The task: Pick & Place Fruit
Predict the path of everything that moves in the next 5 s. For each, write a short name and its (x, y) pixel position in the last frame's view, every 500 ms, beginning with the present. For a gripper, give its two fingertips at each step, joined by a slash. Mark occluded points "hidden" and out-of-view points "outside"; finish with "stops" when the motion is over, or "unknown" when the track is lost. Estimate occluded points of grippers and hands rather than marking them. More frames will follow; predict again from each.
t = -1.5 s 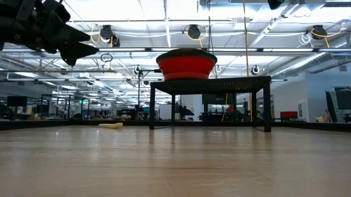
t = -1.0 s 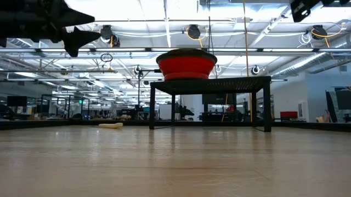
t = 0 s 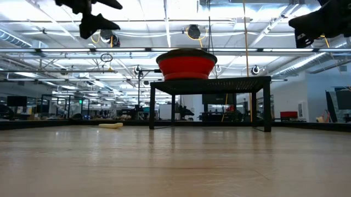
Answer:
robot's left gripper: (120, 27)/(121, 8) (118, 45)/(128, 34) (116, 52)/(129, 45) (121, 52)/(133, 45) (118, 67)/(132, 63) (114, 85)/(130, 83) (100, 97)/(118, 98) (104, 108)/(121, 107) (96, 119)/(111, 118) (95, 121)/(109, 119) (95, 129)/(110, 128)
robot's right gripper: (290, 24)/(290, 24) (288, 28)/(288, 28) (287, 28)/(287, 28) (283, 34)/(283, 34) stops

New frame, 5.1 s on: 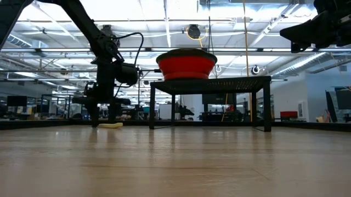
knife with cream handle: (108, 126) (108, 126) (108, 126) (108, 123) (104, 110) (100, 97) (95, 82) (94, 70) (114, 49) (144, 23) (166, 18)
robot's left gripper: (95, 129)/(109, 128) (99, 129)/(103, 128) (100, 129)/(102, 129) (100, 128)/(101, 128) (89, 119)/(91, 119) (91, 109)/(93, 109) (94, 88)/(96, 88) (97, 78)/(100, 77) (123, 62)/(126, 61) (151, 36)/(152, 35) (172, 32)/(173, 30)
robot's right gripper: (281, 34)/(281, 34) (279, 36)/(279, 36) (279, 36)/(279, 36) (279, 35)/(279, 35) (279, 35)/(279, 35) (282, 33)/(282, 33) (290, 22)/(290, 22) (278, 12)/(278, 12) outside outside outside

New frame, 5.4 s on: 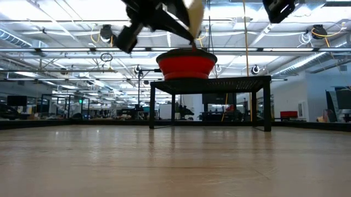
knife with cream handle: (196, 19) (208, 20) (220, 21) (219, 26) (216, 31) (213, 31) (210, 29) (209, 32) (208, 34) (205, 36) (204, 37)
robot's left gripper: (195, 37)/(197, 36) (225, 30)/(226, 28) (222, 29)/(224, 27) (220, 31)/(221, 29) (215, 31)/(216, 29) (212, 23)/(214, 21) (210, 24)/(212, 23) (209, 27)/(211, 25) (208, 29)/(210, 27) (205, 32)/(207, 30) (205, 30)/(207, 29)
robot's right gripper: outside outside outside (261, 0)/(257, 15) (240, 9)/(241, 32) (229, 15)/(230, 35) (218, 22)/(222, 39) (212, 24)/(216, 41) (211, 25)/(215, 41) (206, 31)/(210, 45) (206, 29)/(210, 43)

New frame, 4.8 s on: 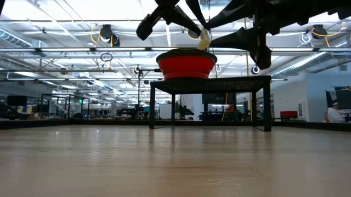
knife with cream handle: (204, 37) (203, 38) (202, 38) (201, 37) (200, 37) (195, 41) (192, 41) (207, 21) (212, 22) (215, 29) (217, 33)
robot's left gripper: (205, 31)/(207, 29) (205, 30)/(207, 29) (203, 33)/(205, 31) (204, 32)/(206, 30) (202, 34)/(204, 32) (205, 33)/(207, 31) (190, 43)/(192, 42) (207, 16)/(209, 15) (209, 19)/(210, 17) (215, 26)/(216, 24) (216, 27)/(217, 26)
robot's right gripper: (206, 29)/(210, 44) (206, 28)/(210, 44) (206, 29)/(212, 51) (206, 27)/(212, 50) (205, 28)/(209, 51) (207, 27)/(210, 51) (227, 27)/(228, 51) (229, 22)/(231, 44) (223, 23)/(225, 44) (219, 24)/(220, 46) (214, 27)/(216, 47)

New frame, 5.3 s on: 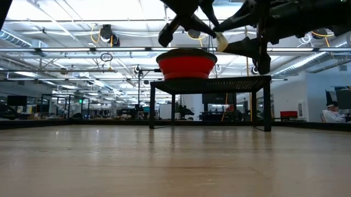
knife with cream handle: (220, 38) (221, 41) (221, 43) (221, 42) (220, 42) (221, 43) (234, 40) (247, 37) (247, 39) (245, 53) (242, 57)
robot's left gripper: (219, 32)/(221, 31) (220, 33)/(221, 32) (220, 33)/(222, 31) (220, 34)/(223, 31) (217, 37)/(226, 27) (204, 44)/(221, 29) (192, 46)/(211, 31) (186, 46)/(207, 30) (186, 42)/(207, 25) (173, 43)/(193, 32) (155, 38)/(173, 26)
robot's right gripper: (214, 32)/(216, 49) (215, 39)/(216, 44) (215, 39)/(216, 43) (216, 40)/(216, 44) (216, 40)/(216, 44) (217, 43)/(217, 47) (226, 35)/(227, 38) (244, 35)/(245, 38) (241, 39)/(241, 42) (241, 52)/(241, 55) (238, 56)/(238, 59)

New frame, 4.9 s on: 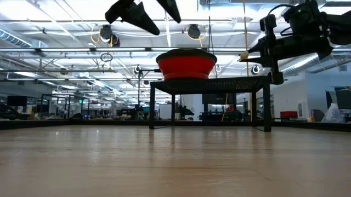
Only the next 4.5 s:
knife with cream handle: (243, 57) (241, 58) (239, 62) (238, 68) (237, 74) (237, 74) (237, 74) (236, 74) stops
robot's left gripper: (162, 36)/(181, 24) (138, 43)/(149, 26) (129, 53)/(134, 37) (125, 50)/(123, 29) (125, 49)/(121, 27) (124, 49)/(121, 27) (124, 47)/(118, 24) (124, 47)/(118, 24) (123, 45)/(116, 21) (122, 44)/(115, 19)
robot's right gripper: (238, 55)/(239, 58) (237, 57)/(237, 59) (238, 59)/(239, 61) (237, 71)/(238, 73) (234, 75)/(236, 78) stops

